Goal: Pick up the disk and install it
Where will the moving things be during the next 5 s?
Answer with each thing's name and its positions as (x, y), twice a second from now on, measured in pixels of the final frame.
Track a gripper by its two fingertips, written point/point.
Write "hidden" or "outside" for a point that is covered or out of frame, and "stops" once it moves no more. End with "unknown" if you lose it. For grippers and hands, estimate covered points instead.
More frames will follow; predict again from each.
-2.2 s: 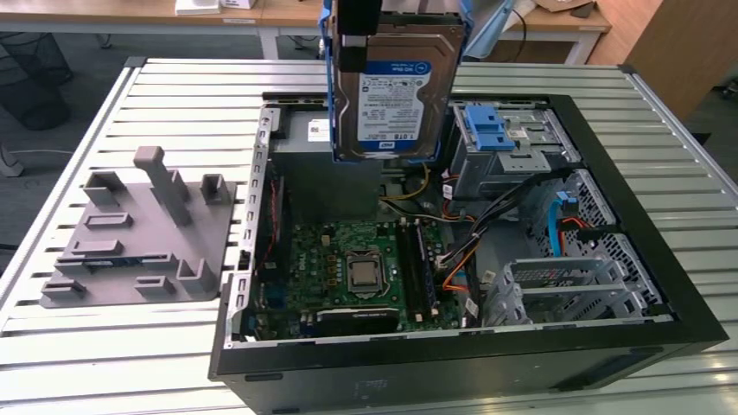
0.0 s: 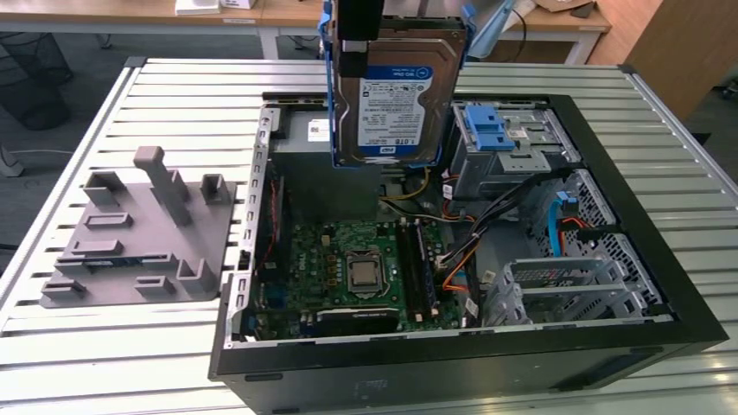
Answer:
hard disk in blue caddy: (394, 90) (395, 91) (395, 93) (398, 105) (402, 120) (409, 131) (417, 134) (425, 135) (432, 135) (440, 136) (444, 143)
black two-finger gripper: (353, 76)/(354, 58) (353, 78)/(355, 59) (354, 79)/(355, 61) (355, 92)/(356, 73) (357, 107)/(358, 87) (362, 120)/(362, 99) (370, 123)/(370, 102) (379, 123)/(378, 102) (387, 124)/(387, 103) (396, 124)/(395, 104) (399, 132)/(398, 111)

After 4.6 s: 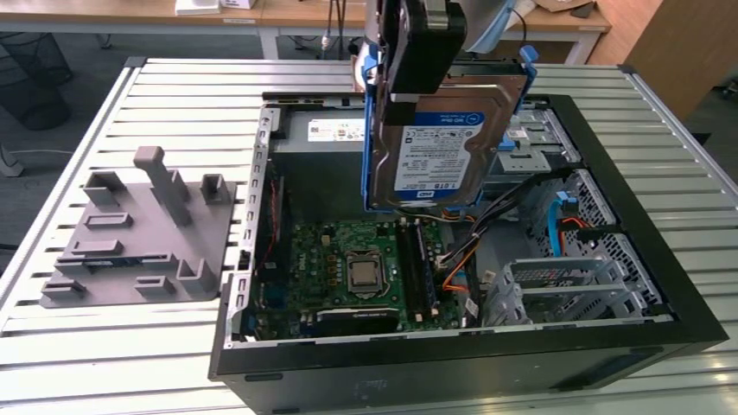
hard disk in blue caddy: (442, 136) (445, 144) (448, 153) (451, 158) (456, 158) (460, 159) (464, 159) (468, 161) (471, 164) (477, 165) (483, 165)
black two-finger gripper: (398, 124)/(397, 104) (400, 134)/(398, 113) (401, 143)/(400, 121) (404, 149)/(403, 127) (409, 150)/(408, 128) (414, 150)/(412, 128) (419, 151)/(417, 129) (423, 153)/(421, 131) (426, 157)/(424, 135) (431, 158)/(429, 136) (437, 158)/(435, 136)

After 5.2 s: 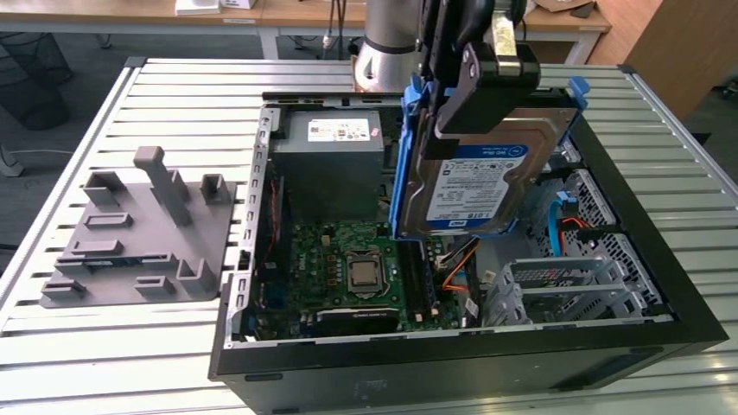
hard disk in blue caddy: (484, 165) (488, 171) (501, 175) (520, 176) (531, 179) (532, 179) (536, 184) (540, 187) (543, 189) (546, 191) (549, 192)
black two-finger gripper: (438, 158)/(436, 136) (442, 166)/(439, 143) (457, 171)/(453, 148) (477, 173)/(473, 150) (490, 176)/(485, 153) (491, 176)/(485, 153) (496, 181)/(490, 158) (501, 184)/(495, 161) (504, 186)/(498, 163) (507, 188)/(501, 165) (510, 190)/(504, 167)

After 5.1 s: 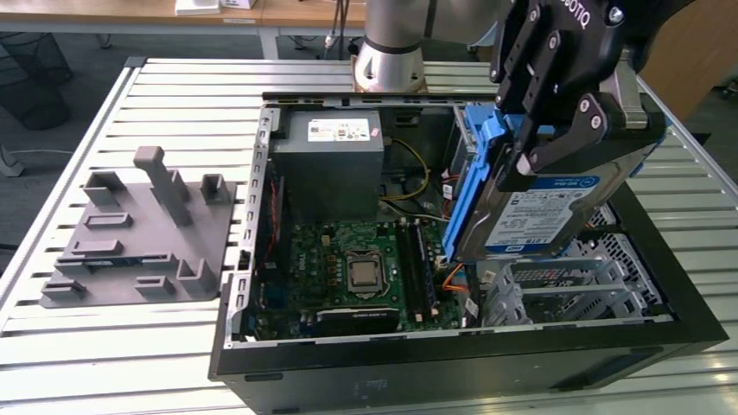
hard disk in blue caddy: (550, 193) (559, 195) (565, 197) (565, 197) (574, 200) (585, 203) (596, 207) (609, 210) (615, 212) (616, 212) (626, 214)
black two-finger gripper: (511, 190)/(505, 167) (522, 194)/(515, 171) (528, 196)/(521, 173) (528, 196)/(521, 173) (539, 199)/(531, 176) (552, 202)/(544, 179) (566, 206)/(557, 183) (579, 209)/(570, 186) (587, 211)/(578, 188) (588, 211)/(579, 188) (600, 212)/(589, 189)

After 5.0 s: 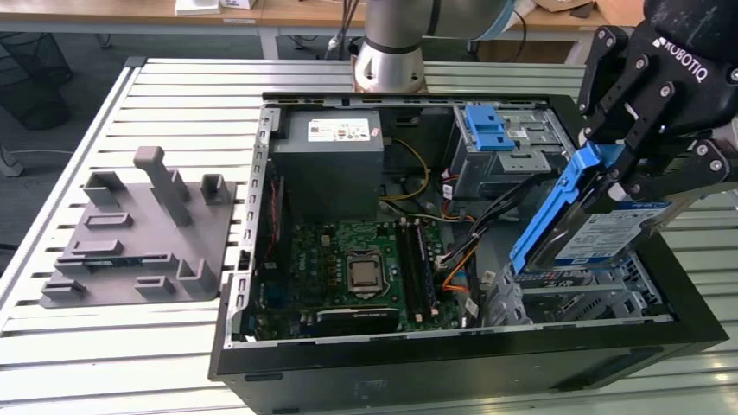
hard disk in blue caddy: (626, 214) (627, 217) (626, 220) (624, 224) (621, 227) (619, 230) (601, 247) (579, 267) (558, 288) (553, 292) (553, 292)
black two-finger gripper: (600, 212)/(589, 189) (600, 216)/(590, 193) (600, 219)/(590, 196) (599, 223)/(589, 200) (598, 226)/(587, 203) (596, 230)/(586, 207) (595, 234)/(581, 203) (593, 237)/(575, 196) (592, 241)/(570, 190) (585, 240)/(567, 198) (578, 238)/(564, 210)

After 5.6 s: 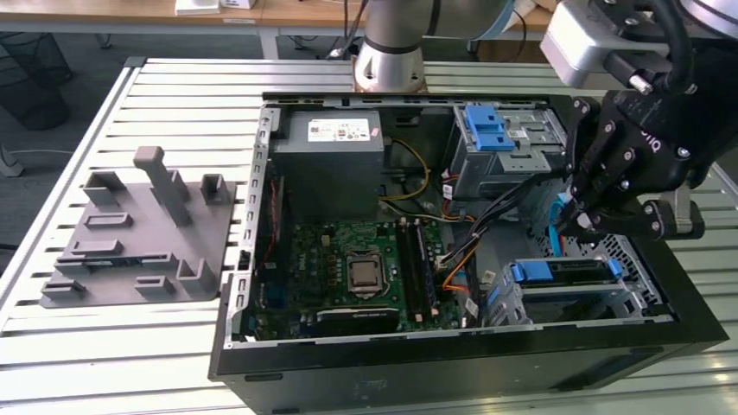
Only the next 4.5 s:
black two-finger gripper: (568, 235)/(562, 224) (563, 241)/(557, 230) (558, 248)/(552, 236) (554, 252)/(549, 241) (553, 254)/(548, 243) stops

